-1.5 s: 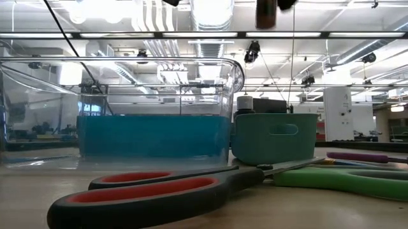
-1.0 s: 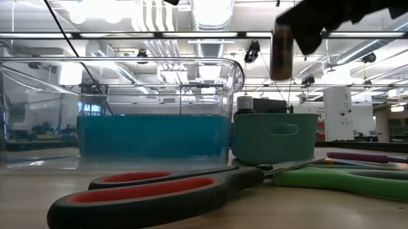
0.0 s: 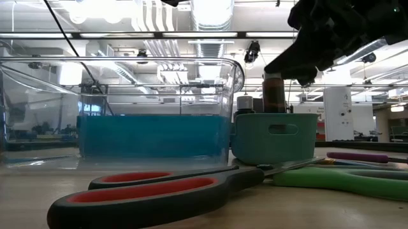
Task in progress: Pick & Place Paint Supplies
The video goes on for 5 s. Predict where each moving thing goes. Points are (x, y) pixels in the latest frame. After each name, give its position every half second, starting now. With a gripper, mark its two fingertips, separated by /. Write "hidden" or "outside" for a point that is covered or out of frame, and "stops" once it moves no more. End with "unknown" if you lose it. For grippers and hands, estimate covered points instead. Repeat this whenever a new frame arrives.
orange-brown paint bottle with white cap: (274, 102) (275, 110) (276, 117) (276, 123) (274, 123) (273, 123) stops
robot's right gripper: (265, 72)/(264, 77) (264, 87)/(263, 91) (265, 93)/(265, 97) (267, 95)/(267, 99) (266, 95)/(266, 98) (265, 94)/(265, 98) stops

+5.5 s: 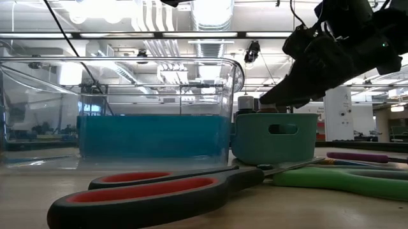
robot's left gripper: outside (201, 0)/outside outside outside outside (192, 12)/outside outside outside outside outside outside
robot's right gripper: (259, 103)/(258, 106) (260, 105)/(259, 108) (261, 106)/(260, 108) (264, 108)/(261, 112) (261, 86)/(257, 95) (274, 26)/(265, 47) (284, 11)/(272, 35) outside/(278, 10) outside/(281, 2) outside outside

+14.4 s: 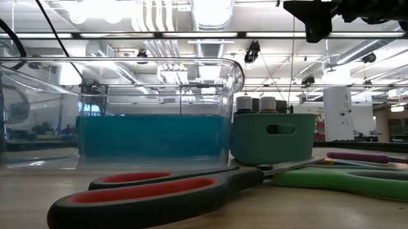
robot's right gripper: outside/(284, 5) outside/(284, 5) outside/(284, 5) outside/(285, 5) outside/(285, 6) outside/(286, 5) outside outside/(292, 5) outside/(293, 11) outside/(293, 5) outside

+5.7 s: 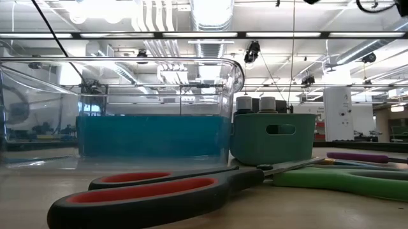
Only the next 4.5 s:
red paint bottle: hidden hidden hidden hidden (90, 4) (90, 5) (90, 4) (91, 3) (96, 2) (104, 1)
robot's left gripper: outside outside (53, 9)/outside (92, 5)/outside (111, 2)/outside (112, 2)/outside outside outside outside (125, 8)/outside

